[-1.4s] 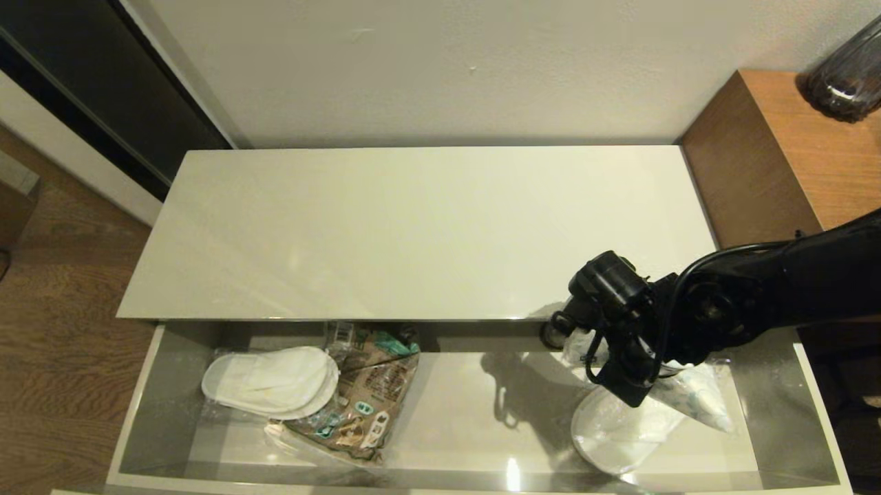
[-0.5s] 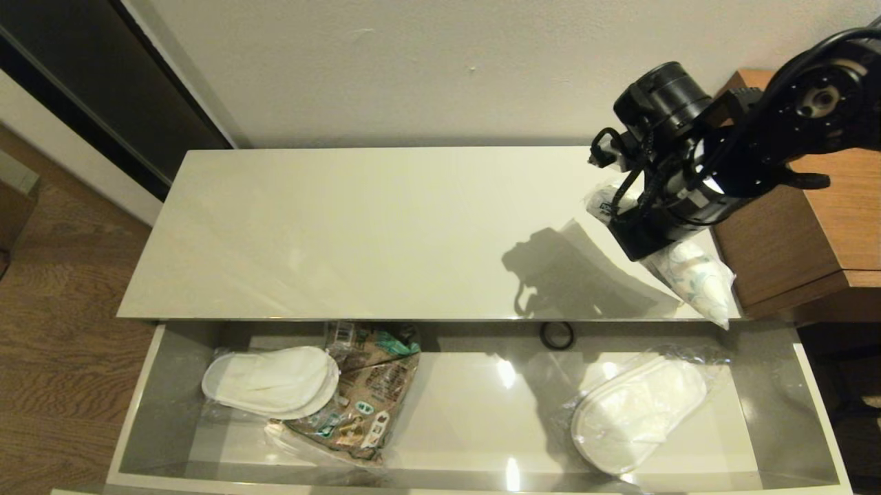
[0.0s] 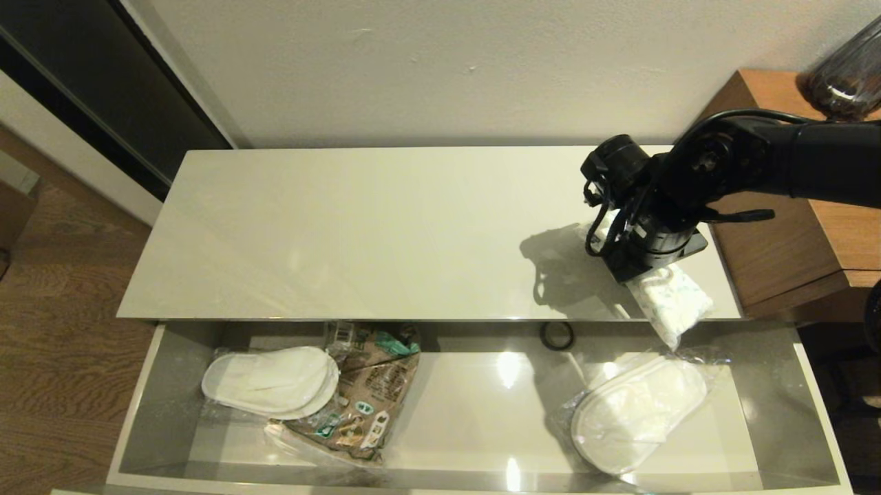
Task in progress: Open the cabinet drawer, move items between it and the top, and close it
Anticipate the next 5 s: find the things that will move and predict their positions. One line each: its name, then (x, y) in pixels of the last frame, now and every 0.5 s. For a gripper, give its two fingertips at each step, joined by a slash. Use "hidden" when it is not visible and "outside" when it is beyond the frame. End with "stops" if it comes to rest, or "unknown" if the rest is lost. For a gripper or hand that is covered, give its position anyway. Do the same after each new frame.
robot's right gripper: (615, 277)/(659, 256) (610, 264)/(672, 233) (608, 342)/(670, 281) (621, 426)/(675, 352) (648, 447)/(654, 438) (622, 468)/(623, 466) (538, 414)/(539, 413) (574, 449)/(575, 447) (609, 453)/(610, 451) (598, 435)/(599, 434) (562, 407)/(563, 406)

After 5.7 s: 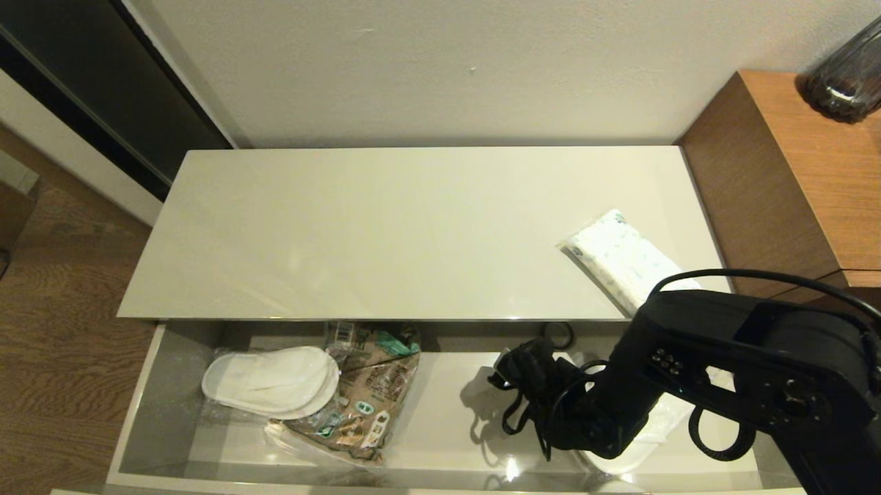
robot's right gripper: (549, 383)/(550, 382) (551, 363)/(552, 362) (550, 354)/(550, 353) (552, 354)/(552, 352) (548, 348)/(549, 345) (544, 363)/(555, 336) (543, 368)/(558, 331) (544, 366)/(561, 327) (544, 379)/(561, 336) (537, 389)/(551, 343) (534, 391)/(549, 344)

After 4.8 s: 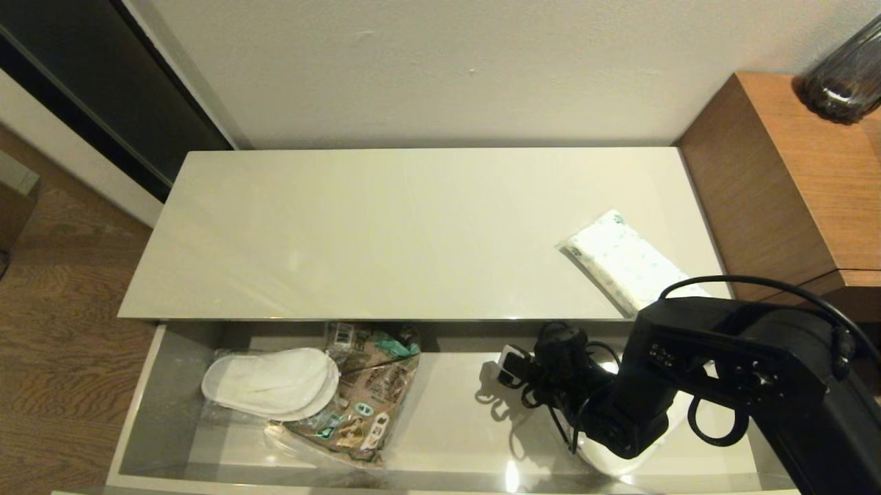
robot's right gripper: (533, 388)/(548, 342) (536, 389)/(551, 342) (547, 390)/(562, 342) (542, 398)/(558, 348) (540, 395)/(557, 346) (541, 396)/(559, 348) (550, 408)/(570, 359) (537, 392)/(558, 346) (541, 381)/(565, 338) (545, 382)/(568, 339) (552, 373)/(558, 359)

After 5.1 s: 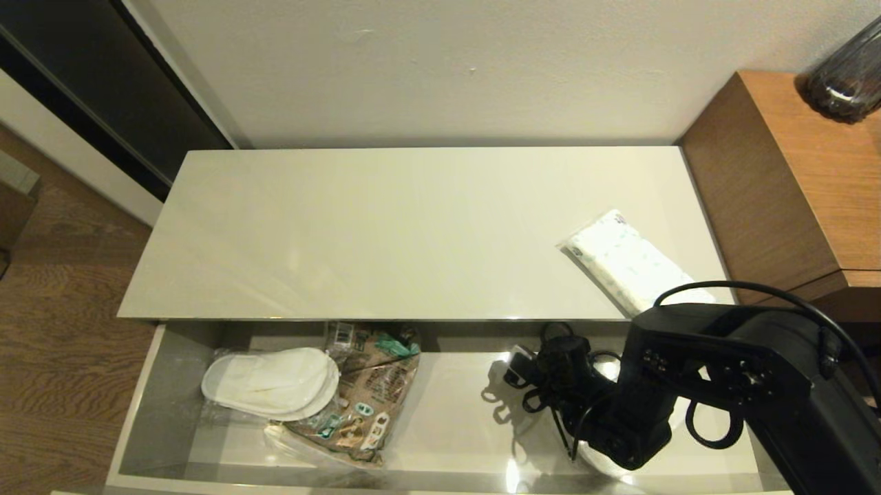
robot's right gripper: (553, 363)/(554, 362) (557, 361)/(557, 360) (548, 369)/(558, 347) (543, 379)/(560, 343) (537, 380)/(555, 339) (536, 390)/(558, 346) (541, 399)/(565, 355) (544, 400)/(568, 355) (546, 406)/(569, 357) (545, 396)/(567, 349) (535, 394)/(558, 347)

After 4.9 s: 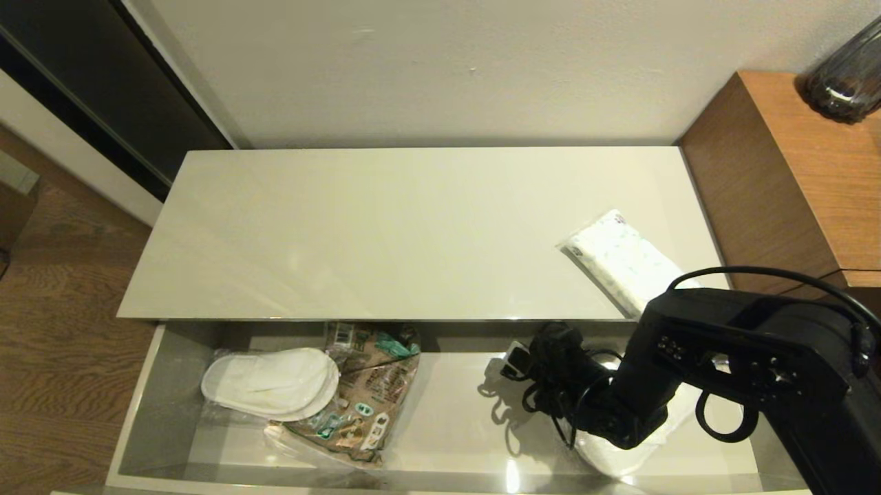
robot's right gripper: (536, 395)/(559, 348) (534, 396)/(557, 350) (538, 398)/(563, 352) (542, 428)/(572, 373) (565, 428)/(591, 384) (581, 338)/(583, 336) (616, 282)/(618, 281) (672, 304)/(674, 303) (719, 391)/(722, 390) outside outside

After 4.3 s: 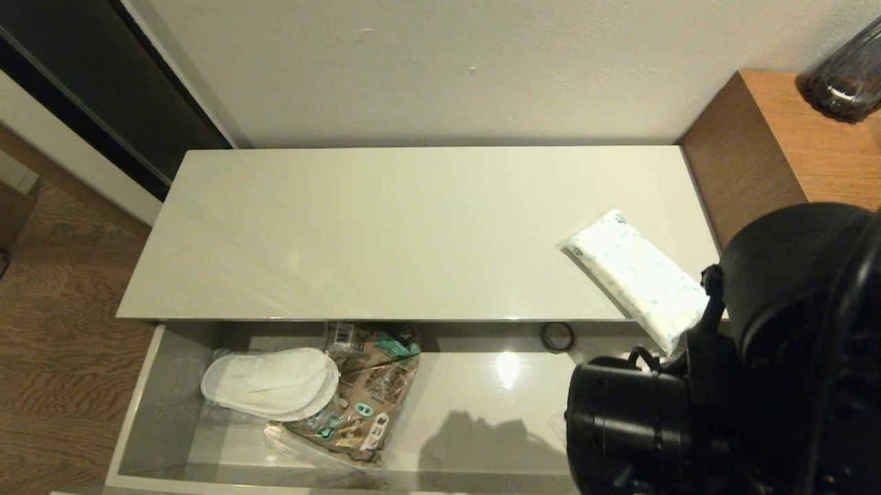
glossy white cabinet drawer: (479, 408) (479, 408) (479, 408) (479, 408) (479, 408) (479, 408) (479, 408) (479, 408) (476, 386) (470, 334) (468, 305)
white slippers in plastic wrap: (271, 382) (271, 382) (271, 382) (271, 382) (271, 382) (271, 382) (271, 382) (271, 382) (276, 358) (282, 326) hidden
white slippers in plastic wrap: hidden hidden hidden (639, 412) (639, 412) (639, 412) (639, 412) (639, 412) (630, 385) (618, 349) hidden
brown printed snack bag: (350, 393) (350, 393) (350, 393) (350, 393) (350, 393) (350, 393) (350, 393) (350, 393) (351, 370) (354, 338) hidden
robot's right gripper: outside outside (775, 382)/(779, 382) (851, 346)/(854, 346) outside outside outside outside outside (636, 362)/(638, 362) (691, 340)/(694, 340)

